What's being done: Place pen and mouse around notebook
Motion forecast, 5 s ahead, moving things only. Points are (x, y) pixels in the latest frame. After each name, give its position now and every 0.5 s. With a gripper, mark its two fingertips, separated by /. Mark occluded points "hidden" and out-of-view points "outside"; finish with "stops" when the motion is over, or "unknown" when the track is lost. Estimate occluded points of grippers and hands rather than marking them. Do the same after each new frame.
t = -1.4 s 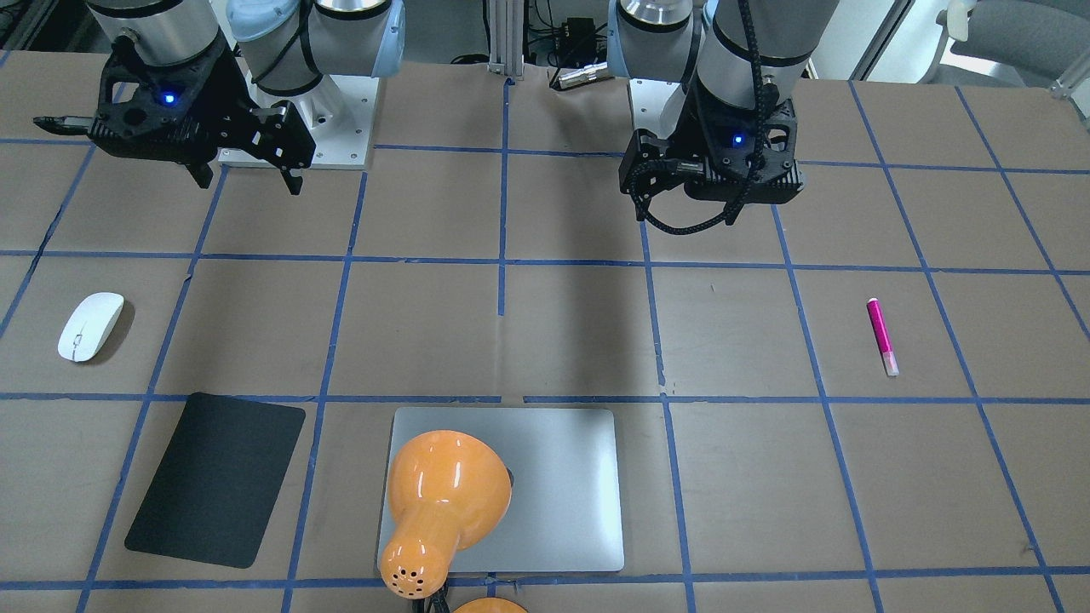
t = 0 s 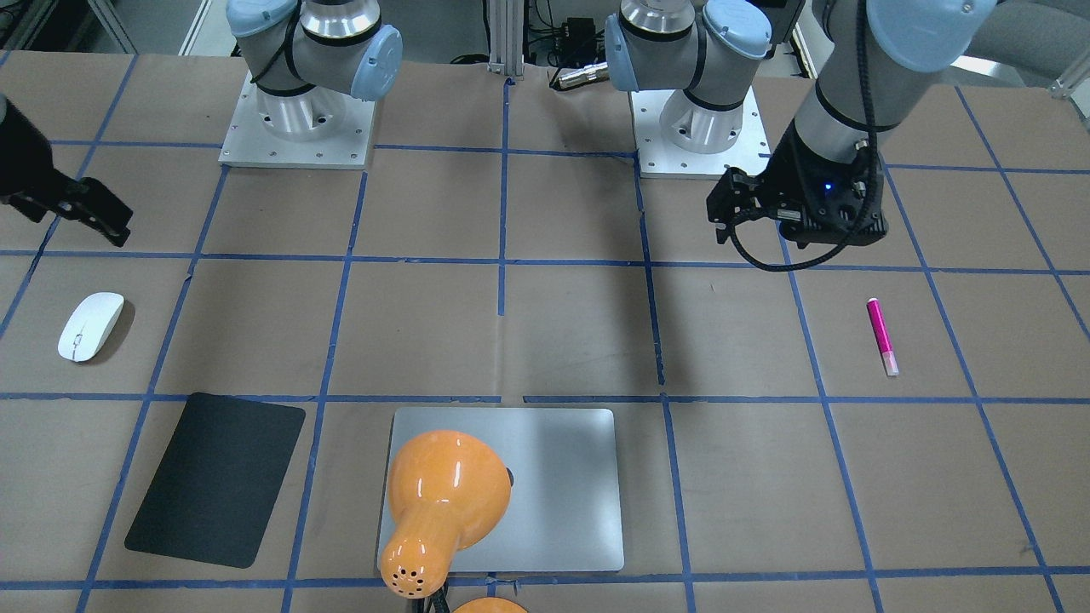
pink pen: (882, 337) (882, 337) (882, 337) (882, 337) (882, 337) (881, 332) (843, 320) (763, 315) (671, 320) (579, 326) (527, 331)
white computer mouse: (90, 325) (90, 325) (90, 325) (90, 325) (90, 325) (90, 325) (90, 325) (87, 330) (75, 351) (63, 372) (90, 403)
robot's left gripper: (794, 242)/(721, 237) (867, 282)/(803, 275) (905, 315)/(849, 305) (903, 338)/(854, 329) (885, 340)/(866, 338) (880, 334)/(867, 333) (844, 316)/(831, 318) (755, 313)/(745, 320) (608, 294)/(601, 305) (554, 310)/(550, 324) (500, 333)/(498, 347)
robot's right gripper: (125, 239)/(49, 216) (84, 273)/(20, 252) (105, 306)/(43, 290) (112, 327)/(54, 314) (116, 333)/(61, 321) (117, 334)/(62, 321) (120, 333)/(65, 321) (119, 334)/(73, 323) (107, 333)/(72, 325) (71, 363)/(31, 355) (125, 434)/(83, 426)

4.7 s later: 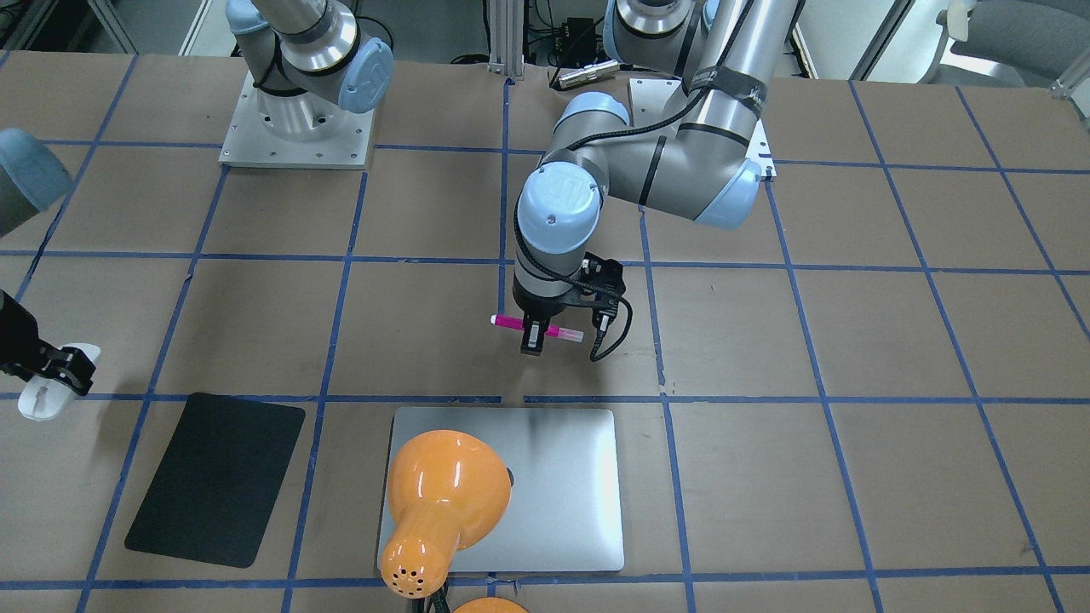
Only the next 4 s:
pink pen: (536, 329) (519, 334) (501, 339) (489, 342) stops
white computer mouse: (58, 381) (116, 421) (175, 461) (216, 489) stops
robot's left gripper: (533, 324)/(531, 338) (491, 332)/(489, 346) (519, 319)/(506, 366) (554, 286)/(508, 328) (634, 259)/(563, 271) (691, 233)/(615, 238) (700, 229)/(623, 233) stops
robot's right gripper: (86, 390)/(45, 382) (163, 468)/(120, 460) (226, 488)/(184, 481) (241, 489)/(189, 480) (237, 476)/(168, 465) (239, 367)/(162, 356) (275, 255)/(190, 249) (272, 218)/(186, 212) (273, 203)/(187, 194)

